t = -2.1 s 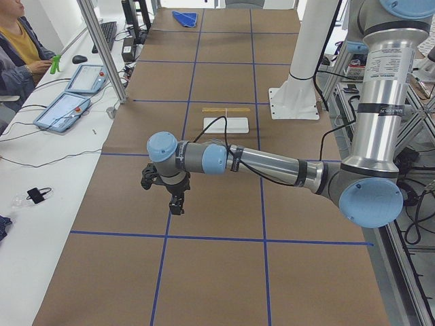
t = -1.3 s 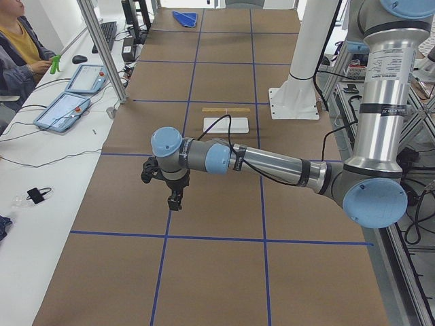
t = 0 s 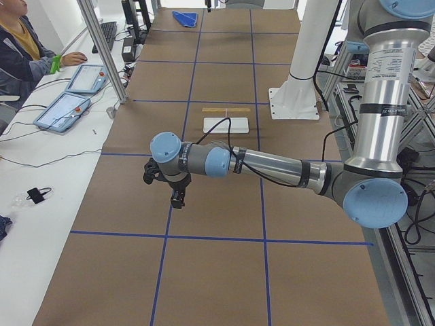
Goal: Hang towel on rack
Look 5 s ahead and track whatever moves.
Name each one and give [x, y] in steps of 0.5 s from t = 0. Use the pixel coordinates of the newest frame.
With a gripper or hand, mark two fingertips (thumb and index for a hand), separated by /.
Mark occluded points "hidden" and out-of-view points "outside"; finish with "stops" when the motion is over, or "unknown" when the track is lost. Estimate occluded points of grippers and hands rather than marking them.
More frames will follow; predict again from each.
blue towel: [186, 19] [186, 19] [186, 19] [186, 19] [186, 19] [186, 19] [185, 19] [184, 18] [186, 24] [189, 30] [196, 40]
hand on the left: [81, 55]/[87, 58] [81, 55]/[87, 58] [81, 55]/[87, 58] [81, 55]/[87, 58] [81, 55]/[87, 58] [81, 55]/[87, 58] [81, 55]/[87, 58] [81, 55]/[87, 58] [81, 55]/[87, 58] [80, 55]/[86, 58] [58, 58]/[63, 60]
hand on the right: [54, 56]/[58, 58] [54, 56]/[58, 58] [67, 39]/[71, 39] [81, 20]/[85, 17] [90, 21]/[95, 18] [99, 24]/[104, 22] [106, 26]/[110, 24] [98, 20]/[102, 19] [76, 37]/[79, 38] [54, 54]/[57, 57] [50, 57]/[53, 60]
robot's left gripper: [182, 205]/[188, 183] [182, 208]/[188, 186] [180, 210]/[186, 188] [180, 212]/[186, 190] [179, 211]/[186, 190] [179, 211]/[185, 190] [179, 211]/[185, 189] [179, 210]/[185, 188] [172, 197]/[179, 176] [167, 164]/[172, 144] [174, 135]/[172, 117]
robot's right gripper: [206, 16]/[202, 10] [201, 24]/[196, 17] [200, 28]/[194, 22] [199, 29]/[193, 23] [198, 30]/[192, 24] [197, 31]/[192, 27] [193, 29]/[192, 28] [192, 26]/[192, 26] [188, 21]/[188, 21] [184, 24]/[184, 24] [190, 27]/[190, 27]

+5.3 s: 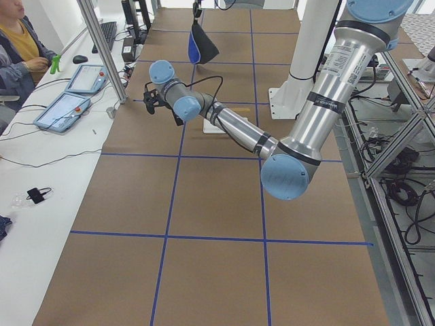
blue towel: [201, 46] [204, 51] [208, 56] [209, 60] [209, 60] [209, 61] [209, 62] hidden hidden hidden hidden
hand on the left: [45, 59]/[49, 62] [44, 57]/[49, 60] [44, 56]/[48, 59] [43, 55]/[47, 58] [41, 54]/[45, 57] stops
robot's left gripper: [183, 119]/[178, 102] [189, 106]/[180, 90] [199, 88]/[187, 76] [204, 76]/[189, 67] [207, 69]/[192, 61] [208, 67]/[193, 59] [211, 65]/[196, 57] [206, 62]/[200, 59] [203, 61]/[203, 61] [204, 62]/[204, 62] [213, 70]/[213, 70]
robot's right gripper: [196, 27]/[196, 27] [200, 33]/[200, 33] [203, 39]/[203, 39] [203, 42]/[203, 42] [202, 42]/[202, 42] [204, 43]/[204, 43] [205, 44]/[205, 44] [206, 44]/[206, 44] [206, 45]/[206, 45] [207, 44]/[208, 43] [213, 39]/[213, 37]

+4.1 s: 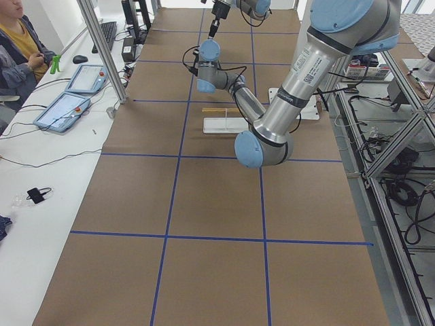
blue towel: hidden hidden hidden [223, 84] [224, 87] [222, 94] [219, 101] [217, 109] [217, 112] stops
robot's left gripper: [203, 61]/[203, 61] [204, 62]/[204, 62] [214, 71]/[214, 71] [223, 72]/[223, 72] [223, 77]/[223, 77] [221, 85]/[221, 85] [215, 92]/[215, 92] [214, 100]/[214, 100] [214, 110]/[214, 110] [213, 117]/[213, 116] [215, 131]/[207, 120]
robot's right gripper: [206, 45]/[206, 45] [208, 44]/[208, 43] [213, 38]/[214, 37] [213, 38]/[214, 36] [212, 37]/[213, 35] [210, 35]/[211, 33] [208, 33]/[209, 30] [206, 32]/[207, 28] stops

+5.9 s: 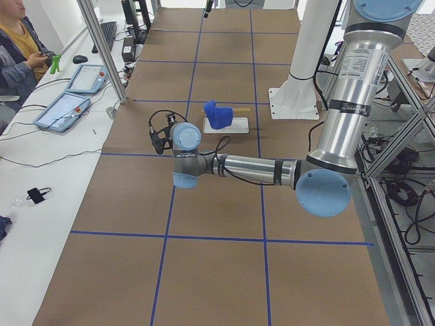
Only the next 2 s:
robot's left gripper: [178, 141]/[171, 121] [161, 166]/[161, 143] [145, 194]/[153, 172] [146, 208]/[154, 186] [163, 200]/[170, 178]
robot's right gripper: [204, 20]/[205, 14] [206, 12]/[206, 6] [207, 9]/[207, 2] [207, 7]/[207, 0] [213, 7]/[213, 1]

